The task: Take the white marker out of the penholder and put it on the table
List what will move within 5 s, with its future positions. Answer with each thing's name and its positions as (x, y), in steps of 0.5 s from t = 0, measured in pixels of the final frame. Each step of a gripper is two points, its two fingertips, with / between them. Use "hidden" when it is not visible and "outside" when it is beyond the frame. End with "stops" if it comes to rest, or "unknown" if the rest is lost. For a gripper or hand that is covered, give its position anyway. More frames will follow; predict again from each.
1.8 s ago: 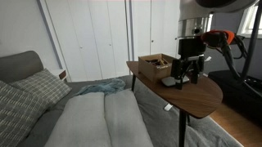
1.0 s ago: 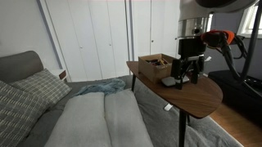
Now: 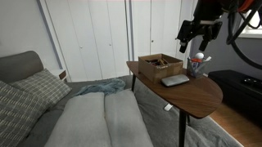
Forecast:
gripper: (201, 51)/(183, 52) (201, 50)/(183, 52) (200, 45)/(184, 46) (201, 37)/(188, 36) (203, 38)/(189, 37) (215, 41)/(205, 42) (218, 42)/(209, 43) (233, 49)/(227, 50) (232, 49)/(227, 50) (226, 51)/(223, 53) (218, 55)/(217, 55)

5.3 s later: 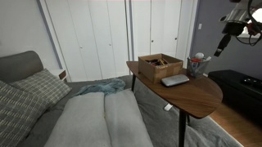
white ball: (199, 56) (199, 56) (199, 56) (199, 56) (199, 56) (199, 56) (199, 56) (198, 57) (194, 61) (197, 61) (198, 61)
gripper: (217, 57)/(216, 57) (216, 57)/(215, 56) (215, 57)/(214, 56) (210, 58)/(209, 58) (207, 58)/(206, 58) (214, 57)/(212, 56) (214, 58)/(212, 57) (207, 60)/(206, 60) (204, 60)/(203, 60) (210, 60)/(207, 61) (211, 61)/(209, 61)

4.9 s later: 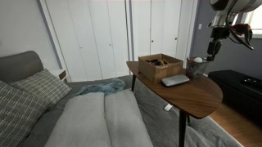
white marker: (202, 66) (202, 66) (202, 66) (202, 66) (204, 63) (206, 50) (202, 37) (206, 42) (210, 49) (197, 59) (194, 68)
white ball: (198, 61) (198, 61) (198, 61) (198, 62) (194, 73) stops
gripper: (211, 61)/(209, 61) (212, 59)/(209, 59) (212, 59)/(211, 59) (212, 59)/(211, 60) (213, 55)/(213, 55) (215, 42)/(215, 42) (213, 25)/(214, 25) (218, 31)/(219, 30) (222, 40)/(224, 39) (208, 51)/(209, 51) (205, 60)/(207, 60)

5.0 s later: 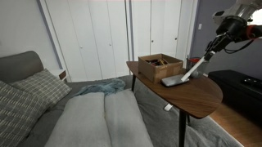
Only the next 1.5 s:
white marker: (194, 68) (189, 75) (189, 86) (190, 87)
gripper: (205, 60)/(207, 60) (198, 62)/(201, 62) (197, 62)/(204, 62) (209, 46)/(220, 46)

